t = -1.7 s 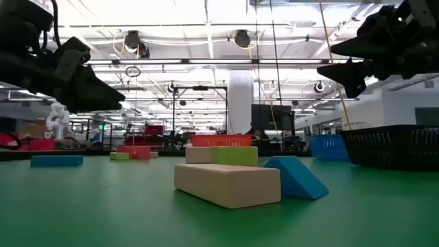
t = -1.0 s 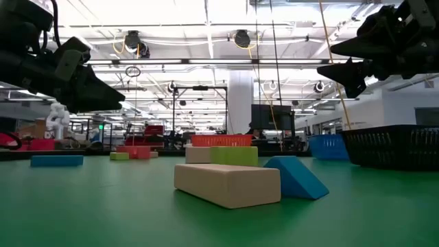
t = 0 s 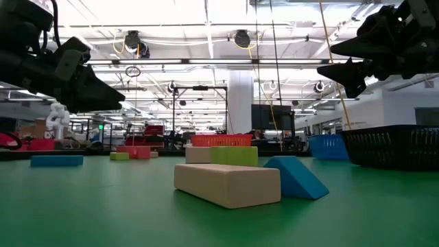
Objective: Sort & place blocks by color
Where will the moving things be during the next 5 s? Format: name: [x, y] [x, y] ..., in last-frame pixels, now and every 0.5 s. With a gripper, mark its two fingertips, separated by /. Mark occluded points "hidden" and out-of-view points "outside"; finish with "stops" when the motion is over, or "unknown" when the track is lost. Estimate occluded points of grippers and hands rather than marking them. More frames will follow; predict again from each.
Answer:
robot's left gripper: [123, 106]/[126, 98] [123, 106]/[126, 98] [123, 106]/[126, 98] [125, 102]/[127, 93] [130, 80]/[133, 65] [137, 55]/[138, 35] [140, 61]/[145, 44] [134, 77]/[140, 60] [133, 78]/[139, 61] [132, 81]/[138, 64] [132, 80]/[138, 64]
robot's right gripper: [333, 64]/[321, 82] [333, 64]/[321, 82] [332, 55]/[320, 74] [327, 54]/[318, 76] [321, 40]/[314, 63] [296, 33]/[294, 52] [260, 63]/[263, 78] [239, 98]/[235, 105] [230, 137]/[227, 139] [236, 156]/[234, 155] [235, 158]/[235, 157]

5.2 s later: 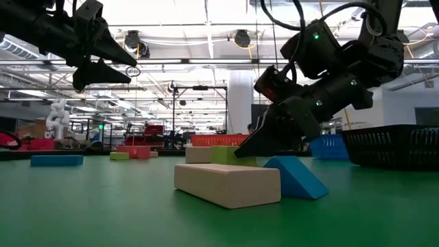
large green block: [233, 156] [260, 105] [322, 113] [343, 128] hidden hidden hidden hidden hidden hidden hidden
beige wooden block: [203, 156] [203, 156] [203, 156] [203, 156] [203, 156] [203, 156] [202, 156] [210, 143] [219, 126] [227, 113] hidden
robot's right gripper: [234, 155]/[234, 155] [254, 97]/[256, 98] [323, 112]/[329, 110] [331, 121]/[341, 118] [263, 76]/[267, 84] [214, 101]/[217, 105] [199, 145]/[204, 143] [204, 160]/[209, 160] [205, 122]/[208, 125] [232, 119]/[238, 121] [231, 118]/[237, 121]

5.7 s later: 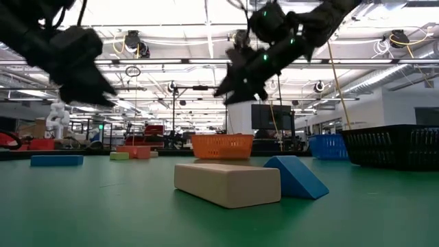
flat blue block: [57, 161] [60, 160] [63, 160] [98, 136] [153, 97] [198, 66] [205, 73] [250, 93] [357, 82] [409, 104] [425, 128]
robot's left gripper: [110, 110]/[113, 99] [57, 147]/[52, 141] [55, 169]/[54, 171] [120, 119]/[120, 113] [165, 77]/[166, 74] [198, 69]/[202, 67] [197, 69]/[201, 68] [192, 75]/[205, 61] [186, 92]/[197, 87] [162, 118]/[171, 120] [109, 141]/[119, 145]
robot's right gripper: [212, 93]/[222, 102] [205, 60]/[211, 67] [206, 59]/[214, 69] [210, 62]/[222, 80] [192, 30]/[203, 61] [193, 49]/[206, 78] [199, 65]/[201, 70] [252, 93]/[254, 95] [364, 79]/[366, 81] [419, 106]/[421, 107] [419, 110]/[424, 117]

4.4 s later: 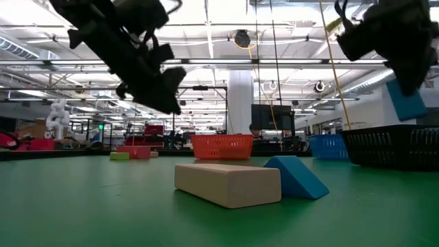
flat blue block: [406, 99] [422, 123] [425, 129] stops
small green block: [119, 156] [119, 156] [119, 156] [119, 156] [120, 156] [142, 132] [184, 81] [198, 56] [203, 56] [215, 71] [229, 90]
robot's left gripper: [170, 113]/[179, 113] [113, 137]/[123, 142] [119, 147]/[132, 149] [114, 154]/[130, 158] [115, 161]/[124, 164] [152, 130]/[159, 129] [195, 80]/[199, 75] [206, 48]/[208, 46] [210, 52]/[213, 50] [215, 60]/[218, 60] [215, 54]/[223, 51]
robot's right gripper: [411, 96]/[413, 98] [423, 111]/[427, 117] [407, 106]/[412, 117] [399, 104]/[405, 116] [396, 102]/[401, 115] [351, 49]/[359, 81] [272, 16]/[273, 47] [227, 24]/[234, 55] [205, 39]/[210, 68] [202, 57]/[207, 75] [214, 86]/[215, 90]

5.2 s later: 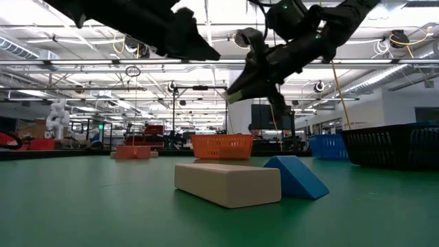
small green block: [235, 97] [297, 101] [328, 112] hidden hidden hidden hidden hidden hidden hidden hidden
red block: [126, 152] [126, 152] [126, 152] [126, 152] [127, 152] [128, 152] [128, 152] [128, 152] [162, 111] [191, 50] [190, 64]
robot's left gripper: [205, 58]/[218, 57] [185, 84]/[195, 88] [134, 129]/[144, 135] [114, 139]/[125, 144] [115, 141]/[126, 145] [123, 136]/[136, 138] [119, 149]/[133, 150] [121, 151]/[128, 152] [162, 109]/[166, 106] [187, 58]/[190, 52] [186, 71]/[189, 67]
robot's right gripper: [228, 93]/[230, 96] [302, 106]/[304, 107] [325, 114]/[328, 114] [326, 115]/[335, 116] [325, 115]/[336, 116] [324, 115]/[335, 115] [323, 115]/[334, 115] [314, 112]/[325, 115] [263, 74]/[271, 89] [233, 51]/[236, 78] [198, 46]/[203, 79]

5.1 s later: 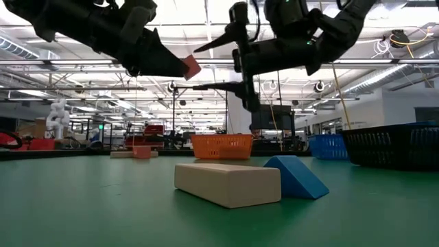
red block: [189, 67] [187, 74] [195, 87] [240, 87] [351, 48] [437, 14] hidden hidden hidden hidden hidden
red block: [142, 152] [142, 152] [142, 152] [142, 152] [142, 152] [142, 152] [142, 152] [142, 152] [144, 151] [154, 147] [163, 142]
robot's left gripper: [185, 73]/[188, 69] [182, 79]/[184, 77] [182, 79]/[186, 74] [174, 88]/[179, 87] [150, 115]/[159, 118] [143, 128]/[153, 129] [143, 131]/[152, 132] [141, 134]/[151, 133] [141, 149]/[150, 150] [145, 155]/[147, 155] [164, 145]/[165, 144]
robot's right gripper: [193, 52]/[199, 84] [178, 62]/[184, 91] [182, 79]/[185, 92] [227, 79]/[233, 90] [336, 52]/[346, 68] outside outside outside outside outside [325, 45]/[338, 71]

